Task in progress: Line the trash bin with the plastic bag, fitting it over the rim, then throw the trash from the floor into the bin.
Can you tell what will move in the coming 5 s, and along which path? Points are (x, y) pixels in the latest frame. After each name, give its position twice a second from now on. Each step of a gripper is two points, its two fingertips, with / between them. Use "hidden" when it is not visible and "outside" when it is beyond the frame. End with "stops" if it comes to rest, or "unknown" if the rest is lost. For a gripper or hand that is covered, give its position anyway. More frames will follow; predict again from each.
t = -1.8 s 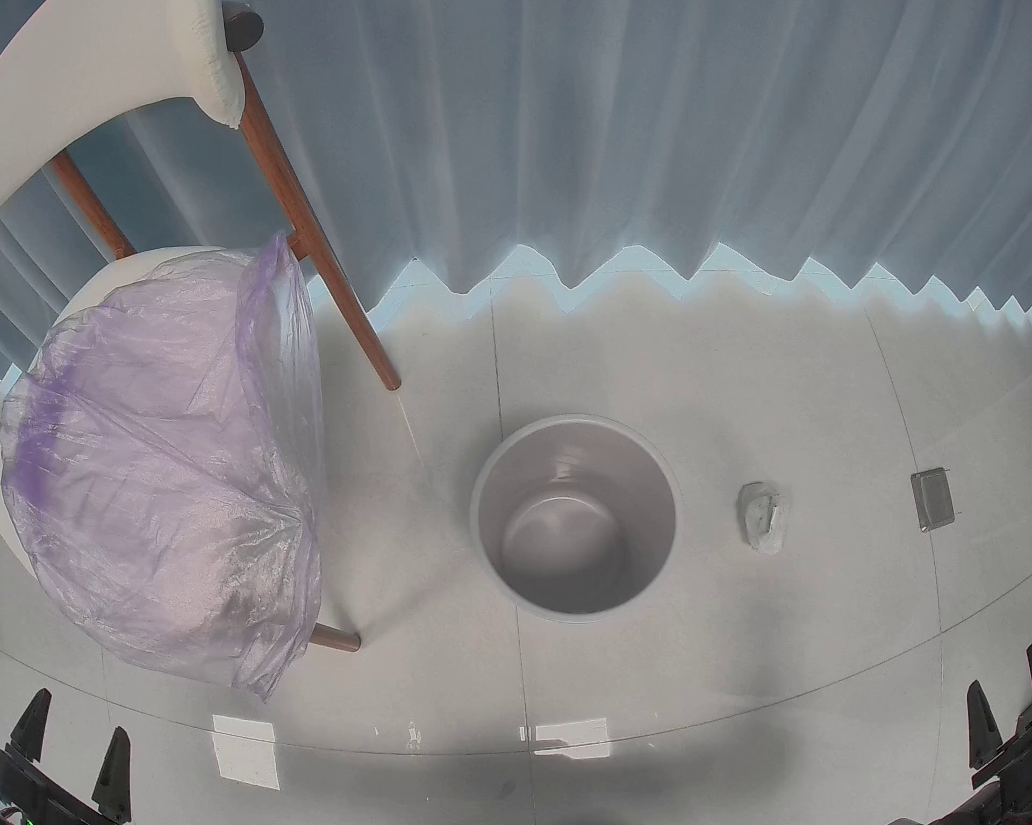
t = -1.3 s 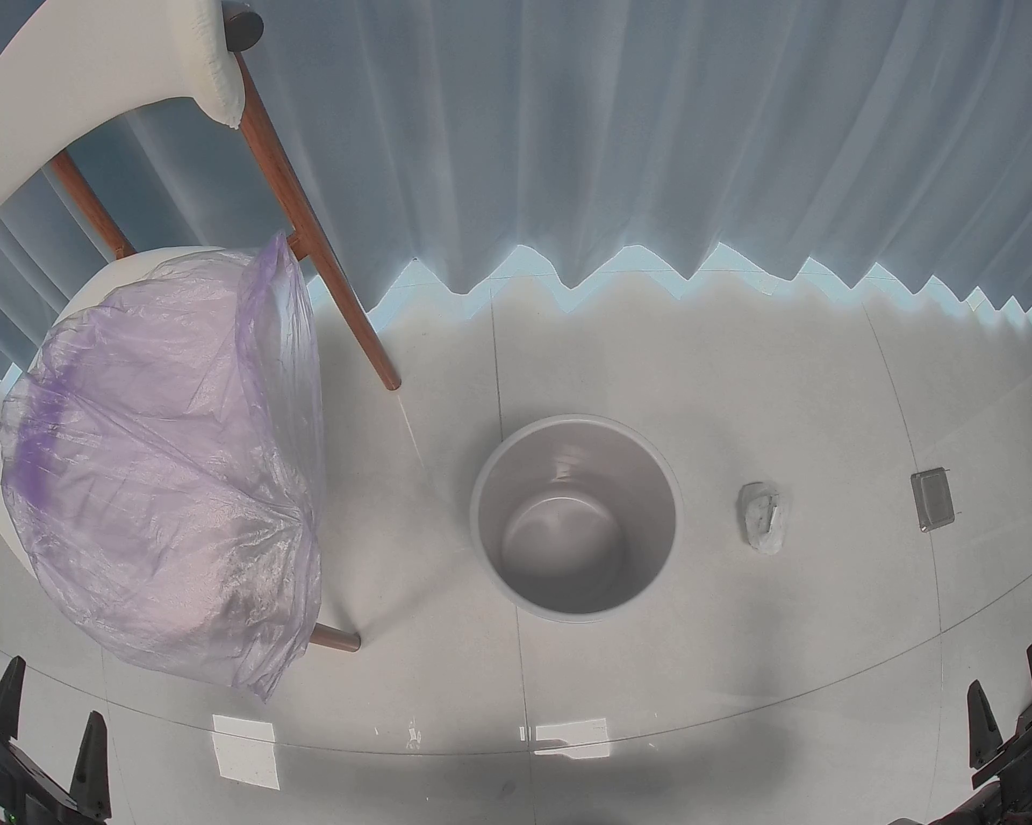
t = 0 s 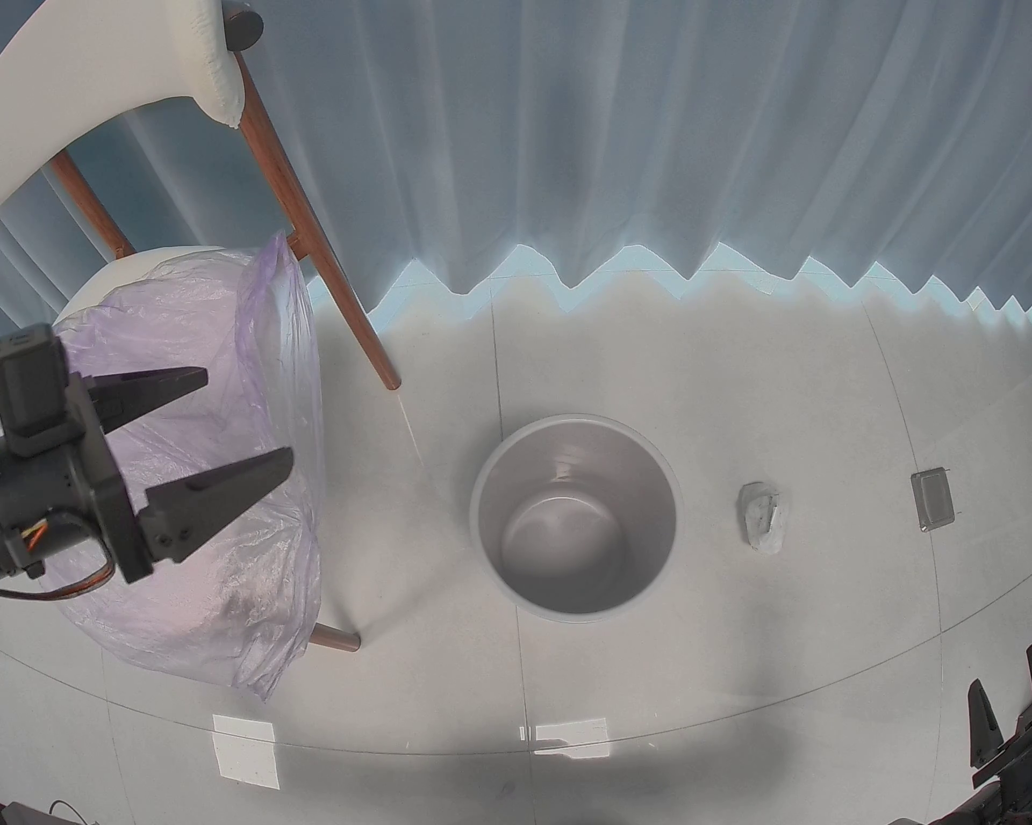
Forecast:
purple plastic bag: (174, 464) (174, 464) (174, 464) (173, 466) (173, 467) (169, 463) (163, 451) (198, 438) (291, 422) (384, 406) (495, 409)
robot's left gripper: (206, 376)/(285, 457) (244, 380)/(362, 435) (242, 398)/(353, 463) (230, 424)/(327, 495) (238, 406)/(326, 478) (271, 435)/(287, 447) (238, 415)/(244, 418) (217, 414)/(222, 414) (247, 257)/(250, 253) (471, 231)/(476, 227) (634, 228)/(639, 224)

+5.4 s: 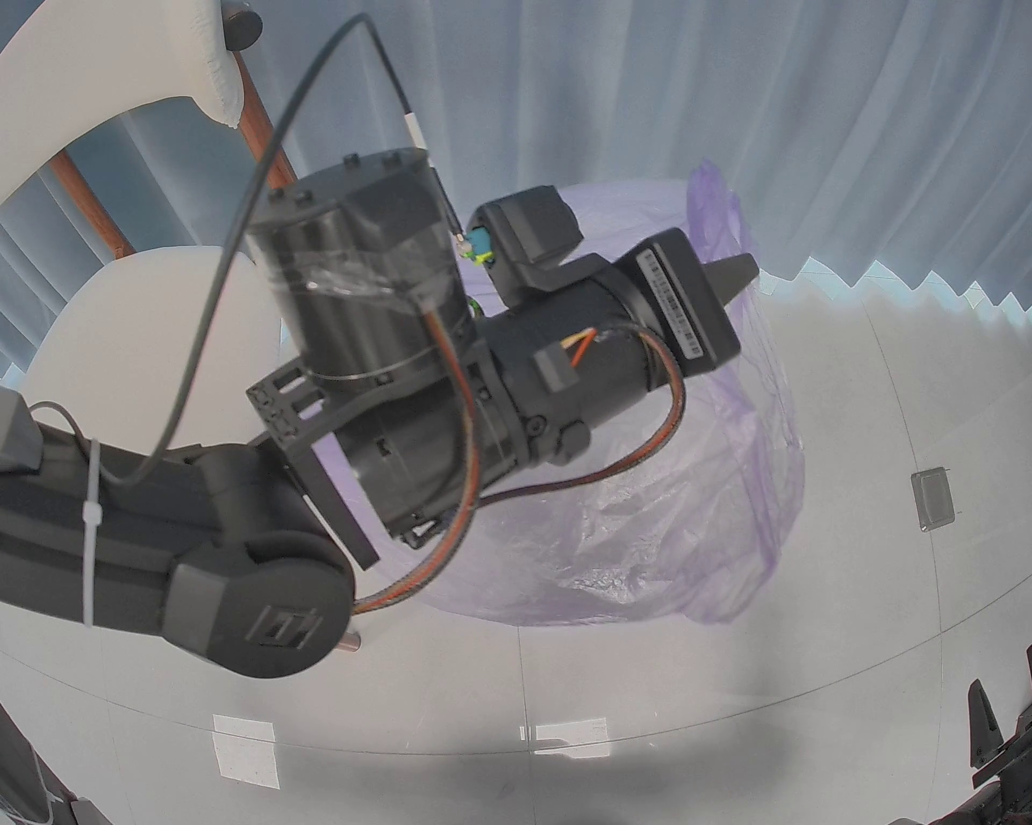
purple plastic bag: (584, 411) (615, 427) (647, 443) (639, 445) (621, 444) (601, 440) (596, 431) (613, 430) (621, 432) stops
robot's left gripper: (748, 271)/(754, 268) (731, 317)/(736, 314) (747, 357)/(753, 355) (769, 421)/(776, 419) (628, 371)/(634, 369) (535, 299)/(539, 297) (575, 293)/(580, 292) (623, 298)/(629, 297) (637, 293)/(643, 291) (655, 297)/(660, 296) (663, 307)/(669, 306)
robot's right gripper: (976, 686)/(1029, 654) (976, 686)/(1029, 654) (976, 686)/(1029, 654) (976, 686)/(1029, 654) (975, 687)/(1029, 654) (990, 672)/outside (924, 667)/(953, 655) (787, 735)/(829, 710) (620, 725)/(676, 701) (482, 718)/(486, 719) (397, 668)/(401, 669)

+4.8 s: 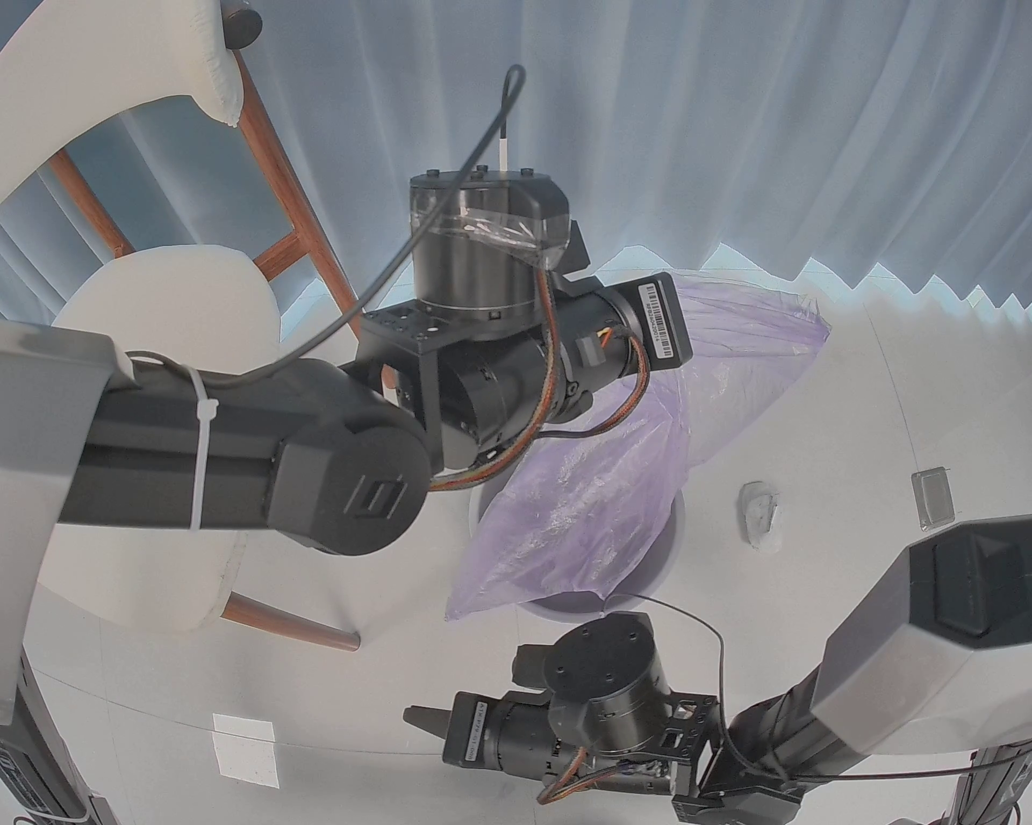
purple plastic bag: (629, 435) (630, 428) (636, 418) (648, 412) (641, 431) (627, 439) (616, 442) (616, 446) (589, 483) (602, 481) (607, 487)
robot's left gripper: (663, 304)/(668, 303) (664, 306)/(669, 305) (653, 308)/(659, 307) (651, 324)/(657, 322) (628, 340)/(633, 339) (582, 352)/(587, 351) (562, 368)/(567, 367) (567, 384)/(572, 383) (571, 392)/(577, 391) (568, 402)/(573, 401) (558, 435)/(564, 434)
robot's right gripper: (413, 716)/(417, 717) (418, 604)/(423, 605) (476, 526)/(481, 527) (587, 476)/(591, 478) (494, 579)/(499, 580) (658, 620)/(662, 620) (796, 485)/(799, 486) (712, 392)/(716, 391) (567, 489)/(571, 486) (653, 436)/(656, 435) (798, 488)/(800, 492)

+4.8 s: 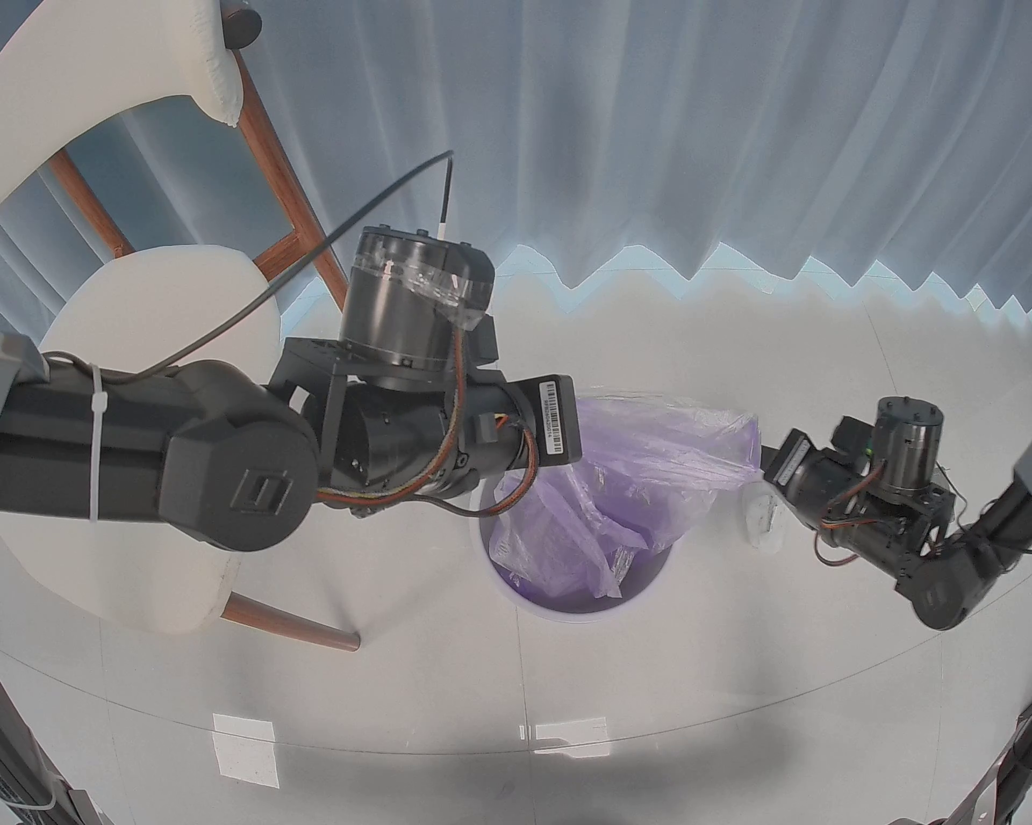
robot's left gripper: (561, 422)/(567, 421) (552, 449)/(558, 449) (576, 469)/(582, 470) (576, 467)/(583, 468) (582, 470)/(588, 471) (590, 481)/(596, 482) (580, 481)/(587, 482) (539, 474)/(634, 475) (465, 599)/(582, 639) (494, 585)/(608, 598) (510, 553)/(618, 545)
robot's right gripper: (746, 451)/(749, 454) (806, 517)/(809, 522) (755, 458)/(784, 549) (740, 466)/(775, 551) (726, 459)/(761, 540) (700, 445)/(738, 522) (718, 463)/(720, 467) (717, 452)/(720, 456) (721, 443)/(723, 448) (724, 408)/(727, 413) (726, 403)/(729, 408)

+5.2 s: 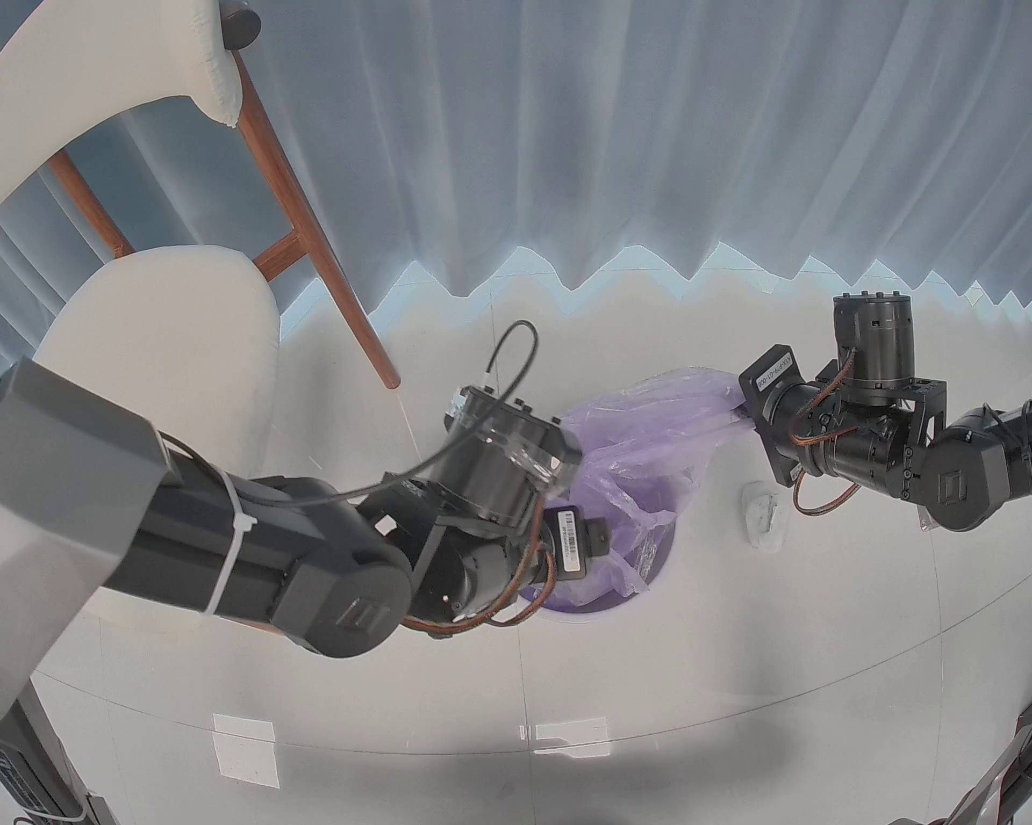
purple plastic bag: (614, 482) (611, 477) (608, 473) (614, 475) (611, 485) (598, 498) (599, 482) (600, 466) (596, 458) (585, 462) (590, 453)
robot's left gripper: (498, 542)/(603, 529) (442, 544)/(541, 528) (388, 540)/(483, 521) (394, 538)/(486, 519) (378, 541)/(469, 522) (441, 550)/(447, 549) (456, 511)/(461, 510) (478, 450)/(483, 447) (456, 441)/(460, 438) (455, 461)/(458, 458) (464, 435)/(467, 432)
robot's right gripper: (725, 402)/(727, 407) (733, 397)/(735, 402) (747, 385)/(750, 390) (754, 363)/(756, 368) (772, 354)/(774, 359) (735, 389)/(737, 394) (714, 418)/(717, 422) (736, 400)/(739, 402) (714, 391)/(717, 392) (701, 385)/(712, 392) (673, 317)/(722, 390)

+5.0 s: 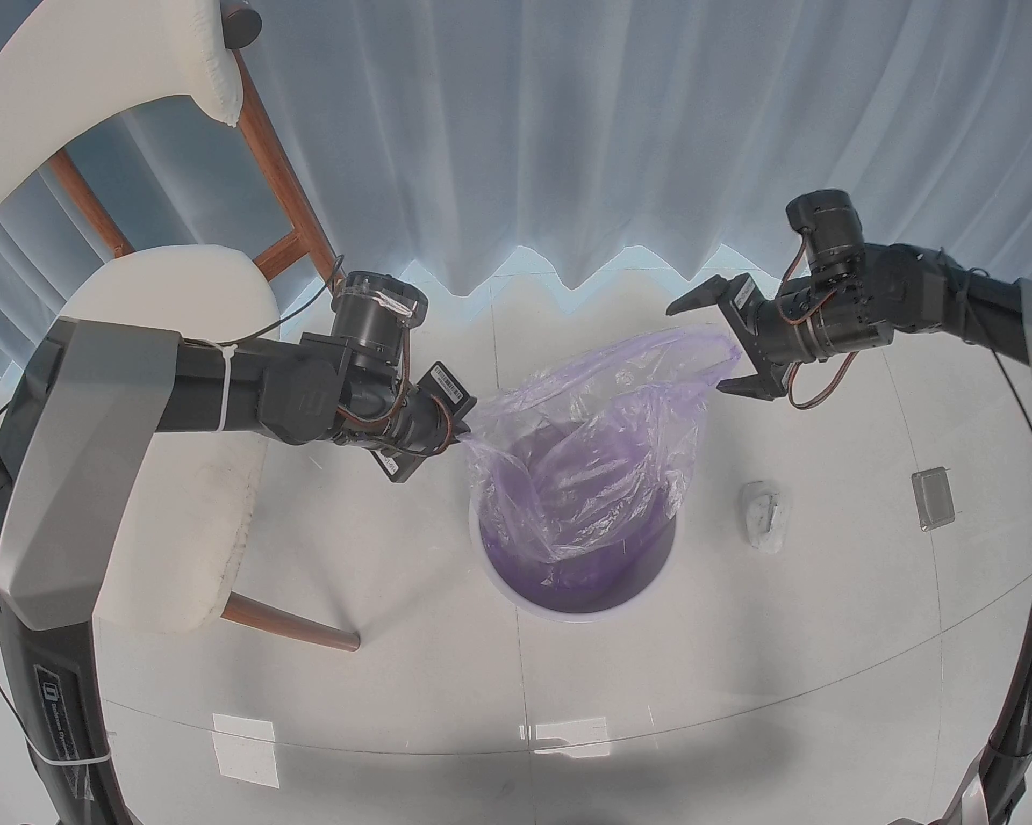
purple plastic bag: (590, 453) (587, 459) (584, 458) (580, 455) (570, 445) (569, 442) (589, 450) (598, 483) (605, 522) stops
robot's left gripper: (464, 435)/(467, 432) (473, 414)/(476, 411) (474, 410)/(478, 406) (476, 403)/(479, 400) (442, 382)/(445, 378) (436, 416)/(439, 411) (456, 473)/(459, 470) (433, 556)/(437, 553) (427, 612)/(431, 610) (422, 598)/(426, 596) (420, 569)/(432, 561)
robot's right gripper: (673, 317)/(722, 390) (647, 369)/(708, 445) (631, 383)/(695, 442) (632, 424)/(640, 432) (620, 387)/(623, 391) (667, 397)/(670, 401) (724, 425)/(727, 428) (728, 531)/(732, 534) (709, 603)/(713, 605) (707, 609)/(711, 610) (701, 586)/(713, 592)

